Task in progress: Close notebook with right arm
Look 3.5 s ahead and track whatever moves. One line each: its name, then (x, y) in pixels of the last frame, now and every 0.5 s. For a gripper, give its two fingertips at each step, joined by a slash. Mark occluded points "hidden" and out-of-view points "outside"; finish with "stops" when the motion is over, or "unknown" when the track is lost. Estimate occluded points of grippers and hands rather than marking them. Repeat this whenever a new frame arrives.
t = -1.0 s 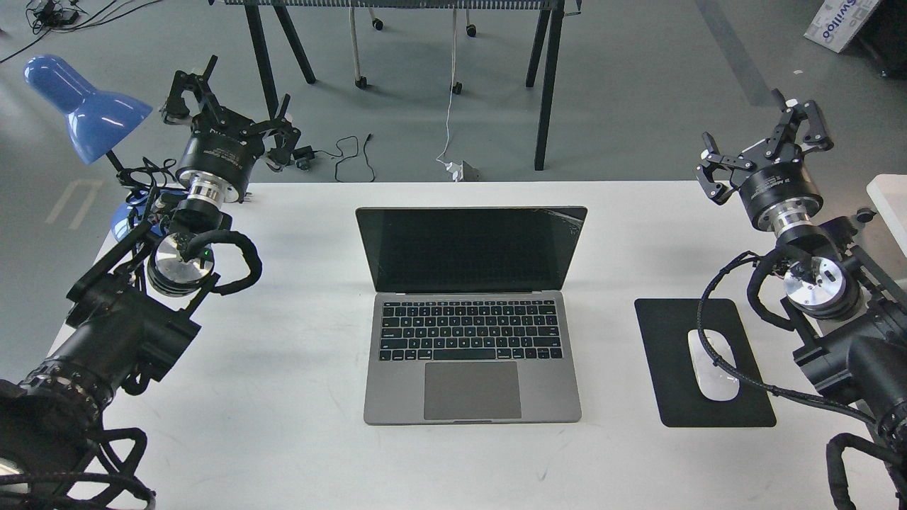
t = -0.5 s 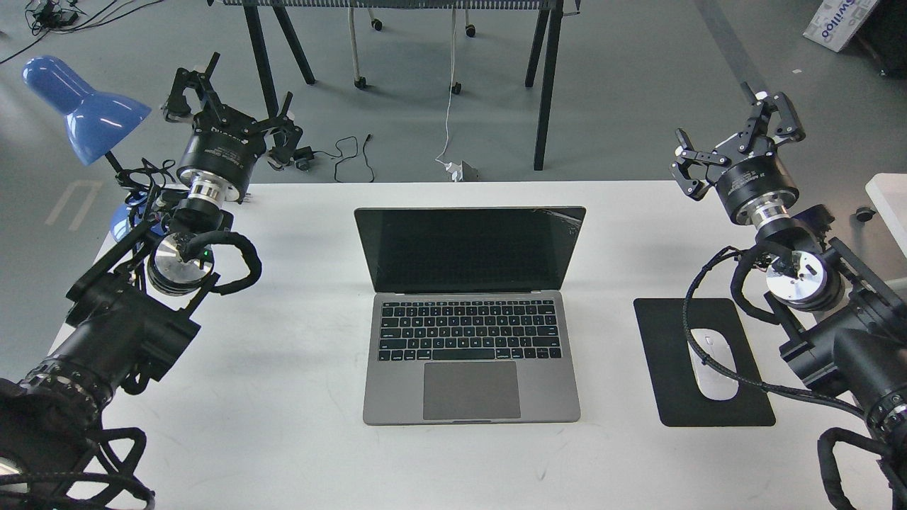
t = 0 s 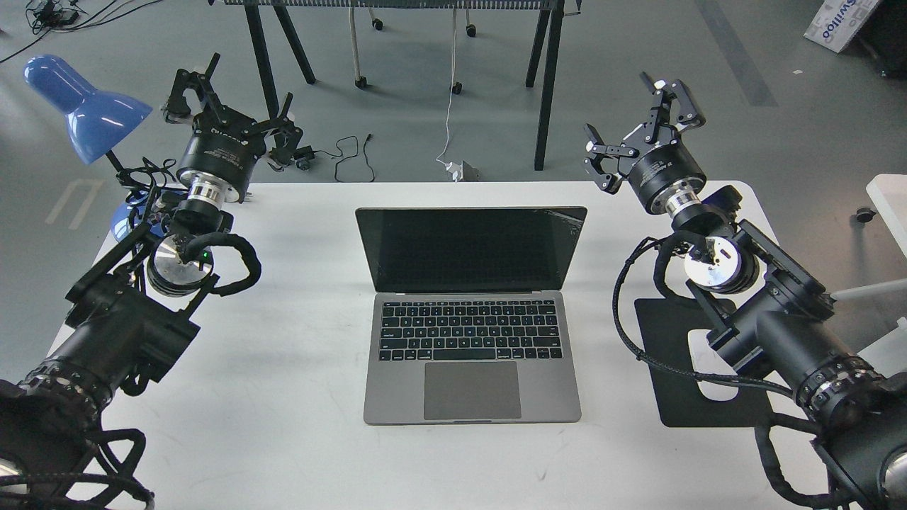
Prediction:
grey laptop: (471, 315) (472, 324) (472, 337) (472, 350) stops
robot's right gripper: (631, 81)/(580, 128) (582, 118)/(538, 168) (566, 194)/(533, 247) (543, 249)/(522, 303) (533, 287)/(523, 340) (540, 288)/(531, 341) (564, 206)/(540, 260) (666, 80)/(614, 132)

